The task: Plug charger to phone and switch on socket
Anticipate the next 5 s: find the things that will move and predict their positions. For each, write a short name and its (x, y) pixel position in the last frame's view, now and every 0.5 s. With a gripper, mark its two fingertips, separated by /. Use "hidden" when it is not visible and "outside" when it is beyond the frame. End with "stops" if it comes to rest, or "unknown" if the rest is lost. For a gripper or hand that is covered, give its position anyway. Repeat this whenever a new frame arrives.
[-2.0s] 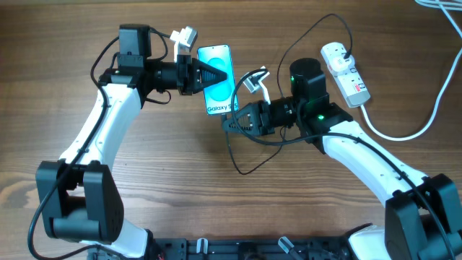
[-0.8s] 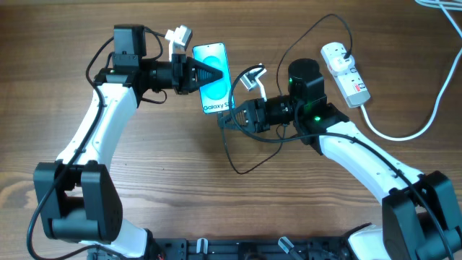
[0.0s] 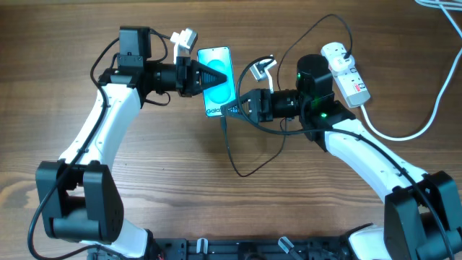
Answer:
Galaxy phone with turquoise screen: (217, 82) (223, 87) (238, 91) (241, 91) (241, 88) (258, 102) (266, 114) (252, 109) (234, 112) stops
black charger cable: (281, 97) (283, 99) (288, 100) (289, 100) (291, 98) (304, 101) (311, 103) (307, 100) (302, 103) stops
robot's left gripper: (225, 79)/(225, 78) (225, 82)/(225, 82) (249, 91)/(249, 91) (248, 89)/(248, 89) (245, 89)/(250, 85) (217, 91)/(230, 84) (180, 101)/(210, 90) stops
robot's right gripper: (223, 110)/(228, 110) (240, 101)/(245, 98) (247, 111)/(247, 110) (244, 113)/(244, 113) (243, 108)/(243, 108) (259, 122)/(260, 122) (272, 129)/(273, 129) (257, 119)/(258, 119) (236, 125)/(237, 125) (235, 125)/(240, 126) (235, 122)/(243, 122)

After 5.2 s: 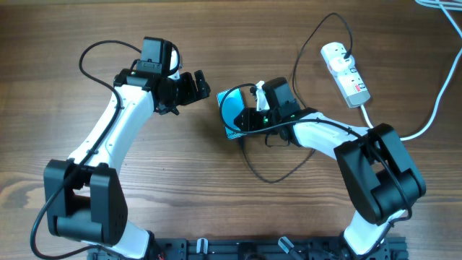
robot's right gripper: (235, 121)/(245, 122) (233, 121)/(246, 121) (228, 118)/(247, 118) (229, 118)/(250, 118) (265, 106)/(296, 108) (275, 101)/(310, 103) (303, 94)/(342, 101) (326, 92)/(362, 99) (362, 70)/(390, 89) (356, 68)/(382, 88) (357, 70)/(382, 91)

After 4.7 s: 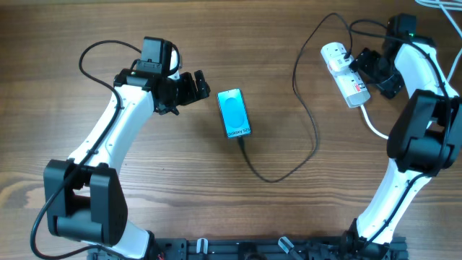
robot's right gripper: (355, 72)/(380, 91) (358, 69)/(382, 89) (358, 68)/(382, 89) (358, 67)/(383, 88) (356, 70)/(380, 90) (354, 70)/(378, 91) (350, 72)/(374, 93) (346, 81)/(374, 94) (349, 67)/(380, 69) (352, 59)/(383, 59) (352, 59)/(383, 59)

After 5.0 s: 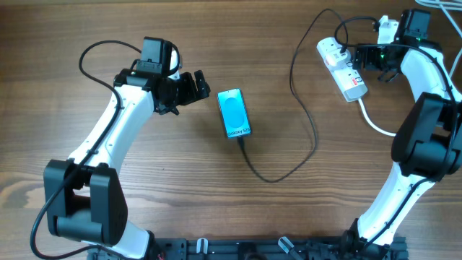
robot's left gripper: (179, 101)/(209, 90) (179, 101)/(209, 90) (167, 94)/(198, 83) (160, 97)/(192, 86) (166, 97)/(197, 88) (175, 107)/(205, 99) (171, 118)/(202, 111) (152, 144)/(181, 133) (142, 161)/(170, 148) (132, 159)/(161, 146) (129, 141)/(163, 138)

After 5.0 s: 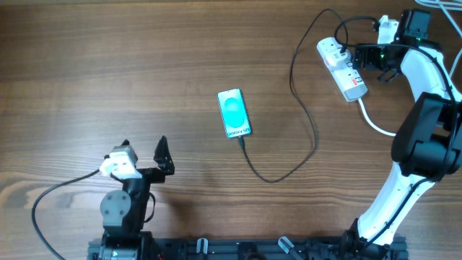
robot's right gripper: (352, 59)/(383, 59) (352, 59)/(383, 59) (352, 59)/(383, 59) (352, 59)/(383, 59) (352, 59)/(383, 59) (352, 59)/(383, 59) (362, 42)/(397, 41) (380, 17)/(422, 14) (353, 71)/(393, 61) (313, 132)/(343, 120) (304, 151)/(335, 136)

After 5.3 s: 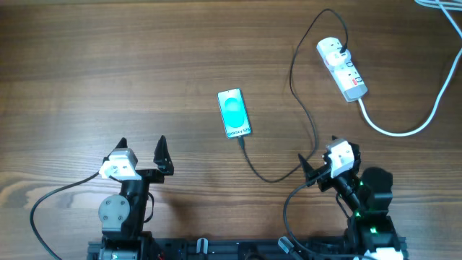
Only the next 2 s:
robot's right gripper: (300, 155)/(331, 138) (303, 149)/(339, 130) stops

